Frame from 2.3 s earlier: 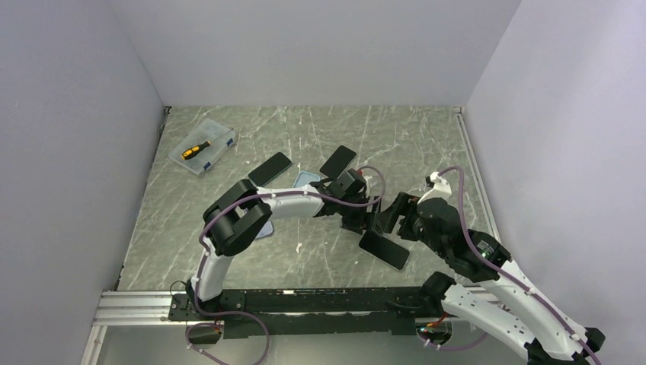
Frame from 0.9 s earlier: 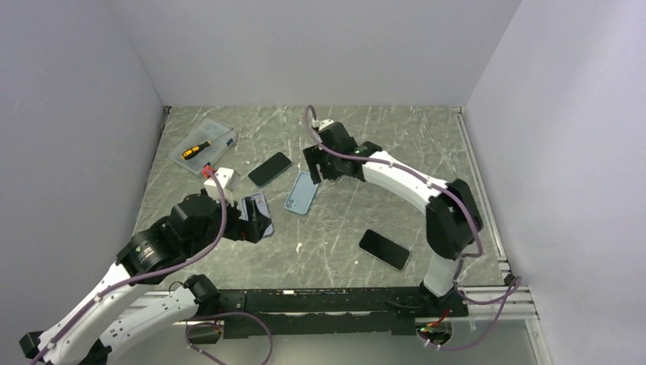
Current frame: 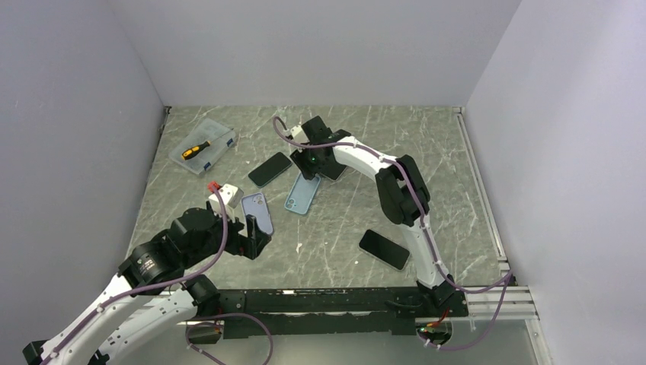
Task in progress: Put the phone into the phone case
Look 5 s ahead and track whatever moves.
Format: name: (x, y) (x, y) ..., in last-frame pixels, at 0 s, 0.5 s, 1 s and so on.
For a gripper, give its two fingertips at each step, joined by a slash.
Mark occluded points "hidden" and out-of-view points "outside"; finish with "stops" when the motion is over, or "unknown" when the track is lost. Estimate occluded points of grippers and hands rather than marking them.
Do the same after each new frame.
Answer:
black phone: (338, 162) (338, 162) (338, 162) (338, 162) (338, 162) (338, 162) (338, 162) (338, 162) (338, 164) (338, 170) (334, 178)
light blue phone case: (303, 193) (302, 195) (301, 203) (310, 224) (313, 232) stops
robot's left gripper: (244, 225)/(270, 236) (244, 225)/(270, 236) (243, 225)/(269, 235) (249, 225)/(275, 234) stops
robot's right gripper: (306, 178)/(314, 170) (309, 178)/(310, 177) (322, 195)/(322, 195) (334, 223)/(334, 223) (331, 227)/(345, 225) (331, 177)/(357, 175) (328, 148)/(355, 148) (332, 137)/(355, 137) (335, 145)/(347, 143) (343, 155)/(352, 154) (347, 172)/(357, 170)

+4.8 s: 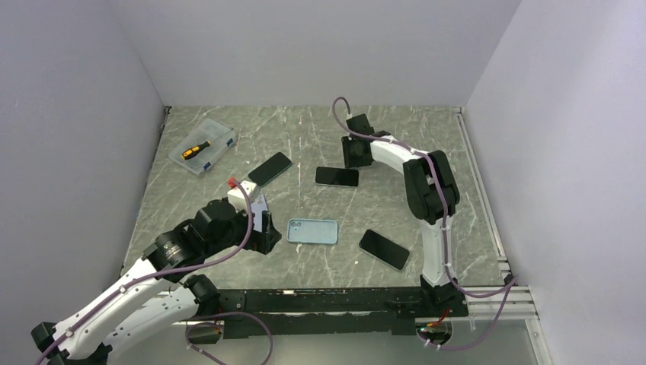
black phone: (337, 176) (326, 181) (324, 181) (324, 181) (324, 181) (324, 181) (323, 182) (325, 185) (334, 196) (337, 202) (335, 204)
robot's left gripper: (254, 225)/(280, 234) (253, 224)/(279, 234) (253, 224)/(279, 234) (253, 225)/(279, 235) (253, 225)/(279, 235) (253, 225)/(279, 235) (253, 226)/(279, 235) (253, 225)/(280, 230) (263, 215)/(288, 215) (277, 199)/(299, 195) (289, 195)/(309, 189)
robot's right gripper: (347, 167)/(357, 166) (341, 186)/(352, 183) (329, 167)/(352, 162) (308, 171)/(334, 164) (310, 179)/(334, 172) (311, 182)/(335, 174) (312, 181)/(331, 175) (313, 182)/(332, 176) (323, 193)/(341, 184) (325, 200)/(340, 189) (322, 202)/(336, 189)

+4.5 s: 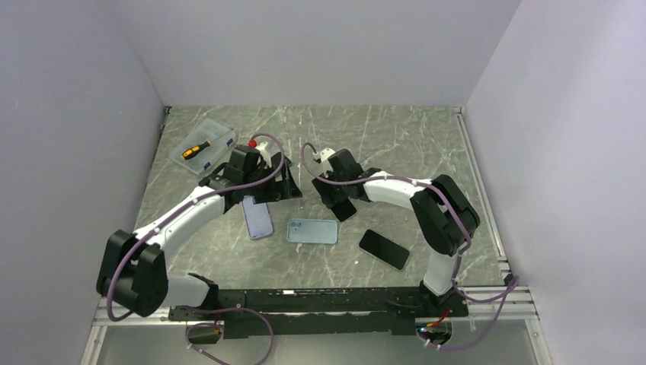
black phone: (337, 203) (335, 204) (332, 205) (332, 205) (333, 203) (334, 205) (332, 198) (323, 201) (312, 208) (310, 213) (312, 216)
robot's left gripper: (278, 198)/(300, 194) (290, 195)/(310, 189) (305, 190)/(320, 185) (313, 192)/(320, 189) (319, 188)/(319, 188) (321, 190)/(321, 190) (318, 184)/(318, 184) (305, 192)/(305, 192) (291, 204)/(291, 204) (286, 210)/(286, 210) (287, 212)/(287, 212)
robot's right gripper: (325, 200)/(340, 189) (321, 202)/(335, 189) (319, 204)/(332, 190) (319, 205)/(332, 190) (320, 202)/(333, 188) (319, 203)/(336, 184) (323, 185)/(344, 167) (335, 191)/(358, 179) (340, 210)/(357, 209) (338, 222)/(342, 225) (337, 221)/(336, 222)

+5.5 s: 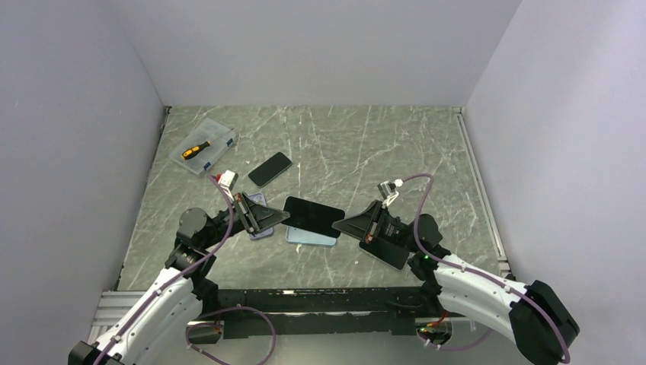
black phone: (313, 217) (314, 215) (317, 213) (326, 220) (320, 225) (313, 222) (312, 225) (311, 227) (310, 229) stops
robot's left gripper: (289, 213)/(289, 213) (289, 219)/(290, 217) (273, 218)/(287, 214) (271, 224)/(289, 220) (272, 229)/(290, 223) (277, 228)/(294, 222) (283, 227)/(298, 221) (286, 229)/(301, 224) (287, 230)/(303, 227) (290, 236)/(305, 232) (279, 228)/(298, 226)
robot's right gripper: (332, 223)/(332, 224) (333, 224)/(333, 224) (335, 216)/(336, 216) (342, 221)/(343, 221) (335, 223)/(336, 223) (328, 219)/(328, 220) (325, 223)/(325, 224) (325, 226)/(325, 227) (326, 230)/(327, 230) stops

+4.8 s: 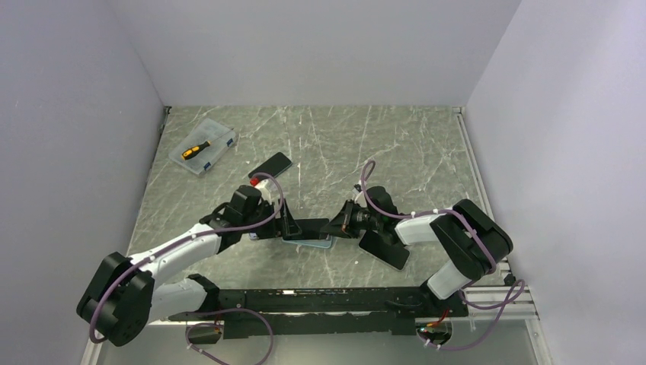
black phone: (306, 230) (306, 230) (306, 231) (306, 231) (308, 231) (311, 232) (320, 235) (326, 235) stops
light blue phone case: (308, 234) (307, 234) (306, 234) (306, 234) (308, 234) (310, 234) (320, 237) (326, 237) stops
robot's left gripper: (281, 233)/(300, 230) (280, 232)/(299, 230) (283, 231)/(299, 229) (284, 232)/(300, 231) (286, 234)/(303, 233) (286, 235)/(303, 234) (294, 246)/(311, 245) (308, 255)/(323, 254) (303, 253)/(320, 252) (296, 236)/(312, 235) (300, 240)/(315, 239)
robot's right gripper: (322, 231)/(323, 231) (322, 232)/(323, 232) (322, 233)/(323, 234) (322, 233)/(323, 234) (324, 233)/(325, 233) (324, 233)/(326, 234) (331, 231)/(337, 233) (343, 229)/(351, 229) (349, 228)/(357, 228) (349, 227)/(353, 227) (348, 228)/(350, 228)

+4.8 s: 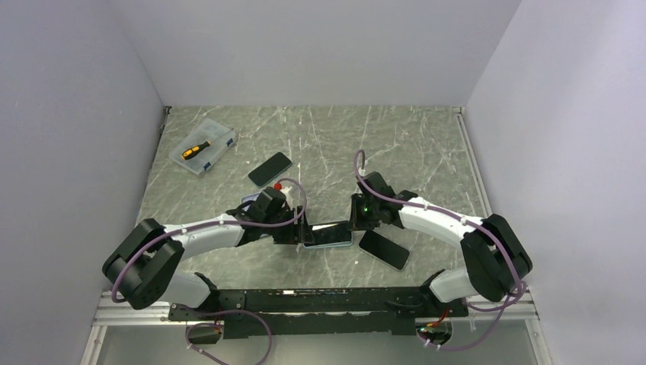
robot's left gripper: (298, 241)/(314, 240) (300, 239)/(313, 238) (301, 240)/(311, 239) (301, 240)/(311, 239) (301, 240)/(310, 239) (301, 240)/(311, 239) (301, 239)/(311, 239) (300, 239)/(312, 239) (299, 239)/(312, 239) (303, 226)/(317, 227) (329, 237)/(333, 237)

